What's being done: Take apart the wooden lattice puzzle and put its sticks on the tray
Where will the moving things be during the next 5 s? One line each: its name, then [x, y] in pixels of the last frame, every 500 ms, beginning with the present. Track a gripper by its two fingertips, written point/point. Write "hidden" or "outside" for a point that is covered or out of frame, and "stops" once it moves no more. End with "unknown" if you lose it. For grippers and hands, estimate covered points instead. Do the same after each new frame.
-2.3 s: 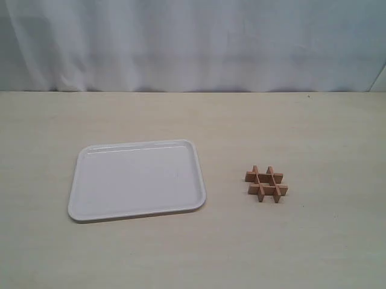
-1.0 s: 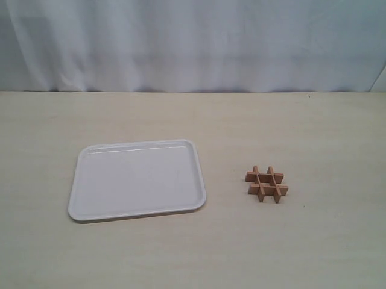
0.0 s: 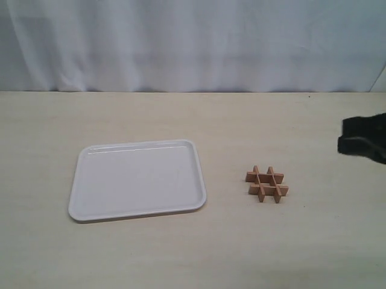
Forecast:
notched wooden stick: [274, 184] [274, 184] hidden hidden hidden [277, 172] hidden hidden [181, 163] [177, 164] [177, 164]
robot's right gripper: [344, 140]/[347, 140] [294, 192]/[296, 192] [275, 200]/[284, 199] [271, 198]/[284, 197] [275, 202]/[278, 202] [278, 190]/[281, 190] [239, 174]/[243, 174] [185, 172]/[188, 171] [186, 176]/[189, 175] [175, 174]/[194, 169] [181, 154]/[205, 146]

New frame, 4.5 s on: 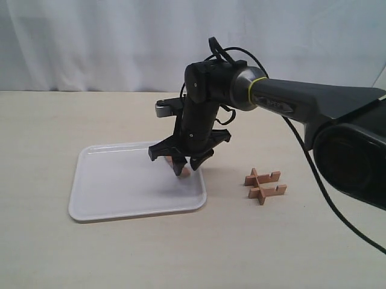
notched wooden stick: [258, 187] [258, 187] [258, 187] [258, 187] hidden hidden hidden hidden [253, 167] [224, 143] [196, 120]
robot's right gripper: [176, 174]/[193, 169] [179, 157]/[204, 149] [222, 163]/[247, 151] [252, 195]/[279, 187] [253, 209]/[279, 202] [253, 203]/[269, 200] [259, 210]/[266, 208] [262, 204]/[266, 203] [262, 190]/[266, 190] [210, 163]/[213, 164] [191, 146]/[194, 147]

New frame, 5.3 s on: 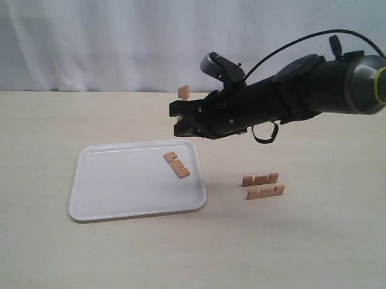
notched wooden stick: [182, 105] [144, 127] [141, 162] stops
robot's right gripper: [175, 132]/[178, 132] [140, 154]/[143, 154] [135, 175]/[146, 175] [130, 185]/[152, 186] [191, 180]/[215, 171] [251, 195]/[291, 173] [249, 188]/[291, 181] [245, 192]/[286, 185] [245, 198]/[285, 191] stops

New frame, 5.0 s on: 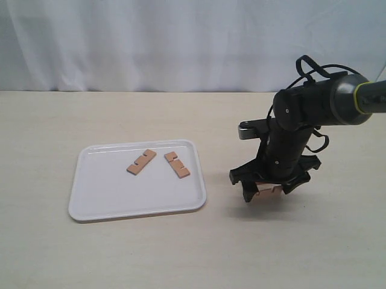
notched wooden stick: [266, 193] [248, 178] [229, 163] [200, 150] hidden hidden hidden hidden [153, 185] stops
robot's right gripper: [247, 197]/[283, 191] [251, 189]/[289, 182] [216, 169]/[251, 168] [182, 149]/[215, 150] [142, 165]/[176, 158] [140, 180]/[173, 171] [139, 181]/[173, 172] [126, 178]/[168, 167] [223, 165]/[265, 137] [245, 169]/[293, 165] [239, 182]/[283, 178]

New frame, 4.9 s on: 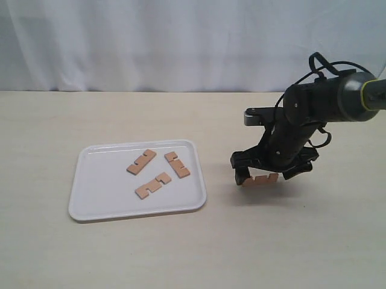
notched wooden stick: [260, 180] [264, 163] [236, 156] [188, 154] hidden [142, 180] stops
robot's right gripper: [239, 180]/[284, 176] [246, 178]/[280, 174] [242, 154]/[278, 153] [177, 144]/[207, 153] [123, 159]/[155, 152] [111, 165]/[155, 155] [254, 174]/[256, 173] [360, 183]/[363, 183] outside outside outside

